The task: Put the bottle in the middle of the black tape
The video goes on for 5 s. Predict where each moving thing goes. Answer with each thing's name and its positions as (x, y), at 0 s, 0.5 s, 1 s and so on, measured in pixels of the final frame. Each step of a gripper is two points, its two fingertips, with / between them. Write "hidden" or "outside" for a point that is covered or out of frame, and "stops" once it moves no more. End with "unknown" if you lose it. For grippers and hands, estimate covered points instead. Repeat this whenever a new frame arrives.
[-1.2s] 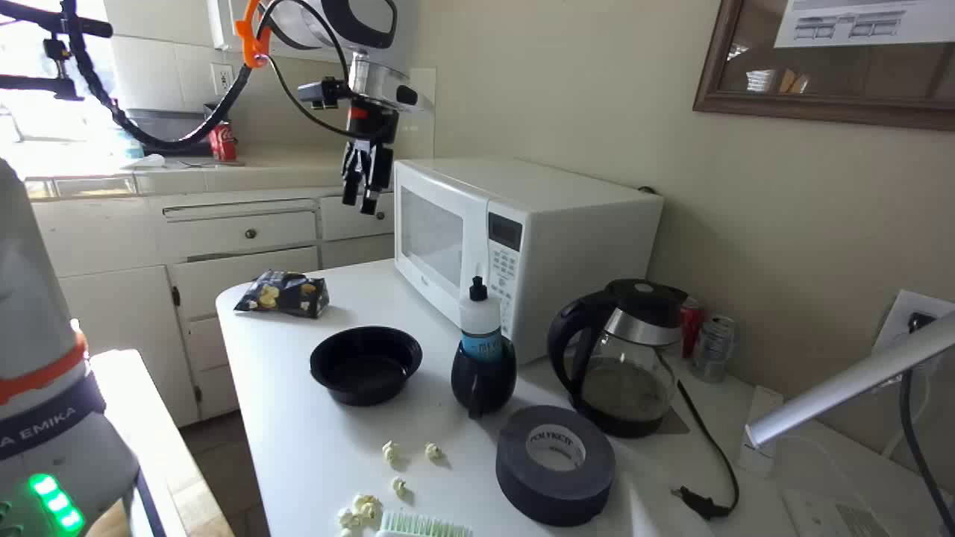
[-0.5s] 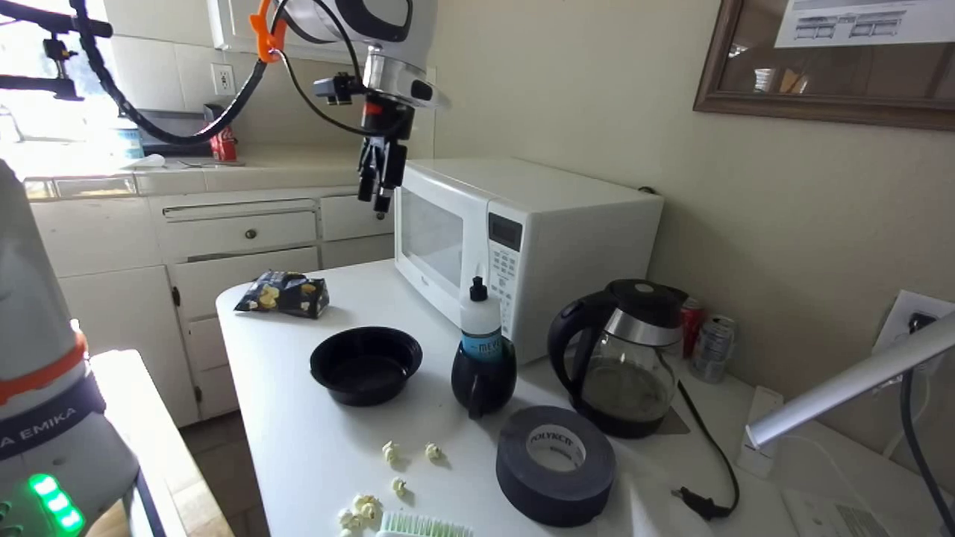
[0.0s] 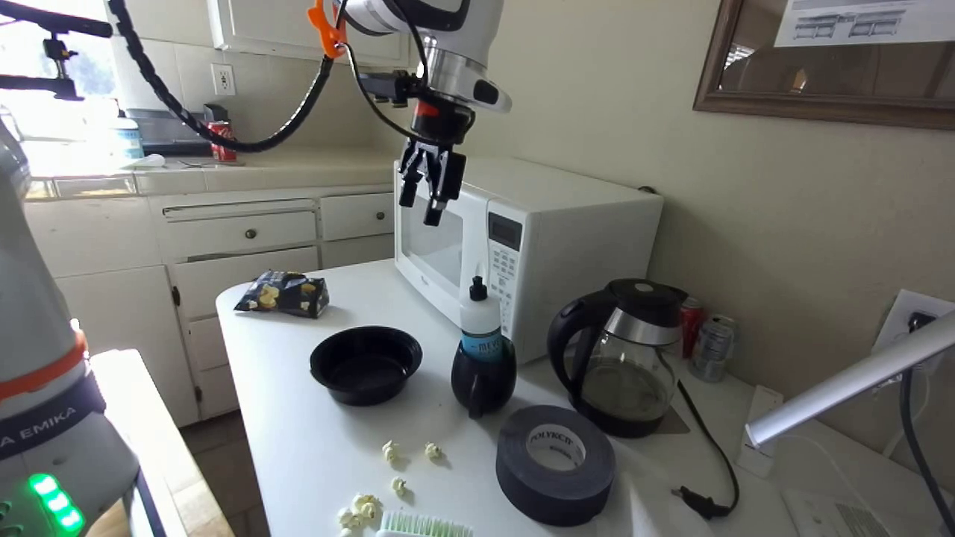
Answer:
dish soap bottle with blue label: (480, 345) (480, 345) (480, 345) (480, 345) (480, 345) (480, 345) (480, 345) (480, 345) (483, 330) (494, 320) (510, 333)
gripper: (431, 225)/(407, 208) (453, 241)/(416, 229) (457, 253)/(420, 239) (480, 285)/(440, 268) (487, 288)/(447, 271) (484, 292)/(449, 281) (485, 293)/(454, 284) (491, 296)/(462, 288) (485, 294)/(473, 290) (484, 235)/(471, 232) (492, 211)/(480, 205)

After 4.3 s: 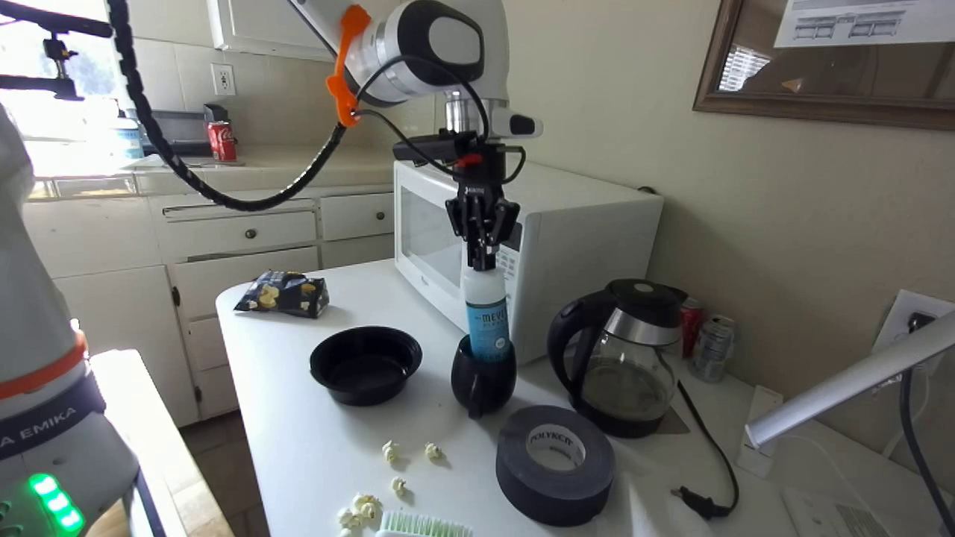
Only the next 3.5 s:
dish soap bottle with blue label: (486, 315) (502, 327) (518, 339) (535, 352) (557, 367) (568, 384) (563, 401) (558, 413)
gripper: (489, 269)/(477, 266) (480, 207)/(468, 203) (504, 239)/(495, 232) (542, 292)/(534, 281) (572, 307)/(564, 296) (581, 331)/(573, 320) (578, 348)/(570, 337) (579, 353)/(564, 333)

